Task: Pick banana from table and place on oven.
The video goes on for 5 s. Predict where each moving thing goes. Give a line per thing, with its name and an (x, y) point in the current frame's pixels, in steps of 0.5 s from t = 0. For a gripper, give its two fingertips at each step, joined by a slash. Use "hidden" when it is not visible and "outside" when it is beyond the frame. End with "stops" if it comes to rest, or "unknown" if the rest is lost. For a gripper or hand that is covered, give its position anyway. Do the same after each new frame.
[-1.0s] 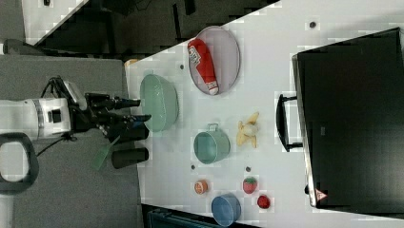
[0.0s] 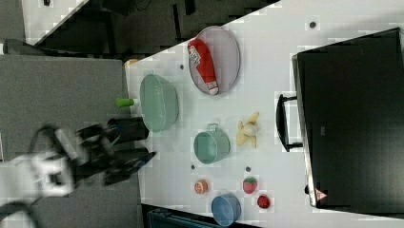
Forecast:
peeled toy banana: (248, 130) (248, 130) (249, 132) (249, 133) (245, 134) (237, 135) (170, 143) (181, 151) (245, 159) (308, 167) (327, 167)
black robot gripper: (146, 151)/(156, 153) (207, 126)/(221, 146) (227, 127)/(240, 145) (248, 128)/(259, 144) (247, 128)/(256, 139) (238, 128)/(245, 134) (172, 135)/(179, 140) (184, 143)/(191, 148) (247, 150)/(256, 158) (310, 158)/(321, 167) (286, 151)/(302, 165)

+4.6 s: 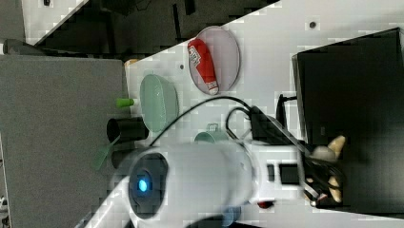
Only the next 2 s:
black robot gripper: (328, 160)/(339, 170) (270, 147)/(287, 163) (212, 134)/(235, 157) (147, 132)/(168, 160) (109, 138)/(123, 168)

